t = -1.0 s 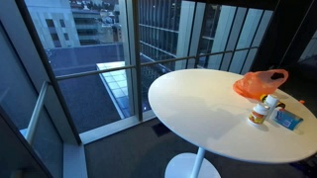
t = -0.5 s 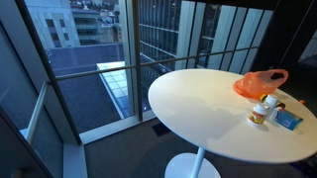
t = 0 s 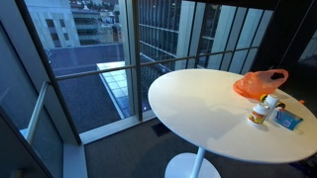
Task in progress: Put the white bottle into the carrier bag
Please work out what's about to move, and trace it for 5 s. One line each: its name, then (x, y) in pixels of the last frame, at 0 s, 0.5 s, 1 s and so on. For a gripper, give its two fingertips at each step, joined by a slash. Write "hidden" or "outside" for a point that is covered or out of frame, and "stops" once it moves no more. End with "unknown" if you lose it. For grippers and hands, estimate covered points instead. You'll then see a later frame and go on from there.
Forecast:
slim white bottle: (268, 107) (268, 107) (268, 107) (268, 107) (268, 107) (268, 107) (268, 107) (268, 107) (268, 107) (269, 107) (268, 91)
gripper: outside outside outside/(312, 63) (304, 64)/(289, 65) (294, 72)/(278, 74) (294, 72)/(278, 74) (293, 82)/(276, 85) (288, 93)/(271, 96) (280, 98)/(267, 100) (275, 100)/(269, 101) (274, 86)/(268, 87)

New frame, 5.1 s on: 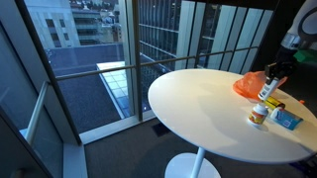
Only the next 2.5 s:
slim white bottle: (268, 89) (272, 76) (273, 72) hidden hidden hidden
gripper: (274, 84)/(268, 84) (278, 72)/(272, 72) (279, 68)/(273, 68) (275, 72)/(268, 71) (279, 71)/(263, 70) (287, 67)/(269, 66)

